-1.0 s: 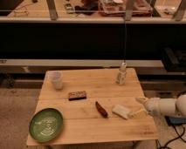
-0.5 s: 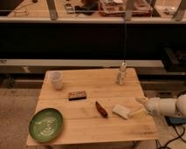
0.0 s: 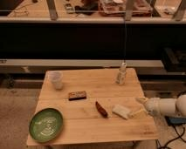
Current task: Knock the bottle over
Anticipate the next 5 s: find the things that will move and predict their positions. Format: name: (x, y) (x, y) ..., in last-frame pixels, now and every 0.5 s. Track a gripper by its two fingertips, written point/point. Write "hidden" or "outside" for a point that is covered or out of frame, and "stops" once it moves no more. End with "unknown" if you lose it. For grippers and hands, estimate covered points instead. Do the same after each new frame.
robot's right gripper: (136, 99)/(129, 115) (136, 99)/(129, 115) (135, 100)/(129, 115) (132, 100)/(129, 107) (129, 81)/(129, 82) (139, 71)/(138, 72) (137, 69)/(137, 69) (138, 68)/(137, 69) (136, 64)/(136, 64) (130, 62)/(130, 63) (131, 62)/(131, 63)

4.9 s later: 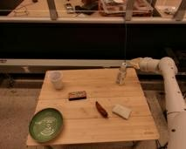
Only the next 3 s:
white plastic bottle: (121, 74) (121, 74) (121, 74) (121, 74) (121, 75) (113, 83) (109, 95)
robot's right gripper: (131, 62)/(131, 63) (131, 62)/(130, 63) (127, 67)/(127, 67) (126, 65)/(125, 65) (124, 67)/(123, 67) (117, 71)/(117, 71) (120, 92)/(120, 92)

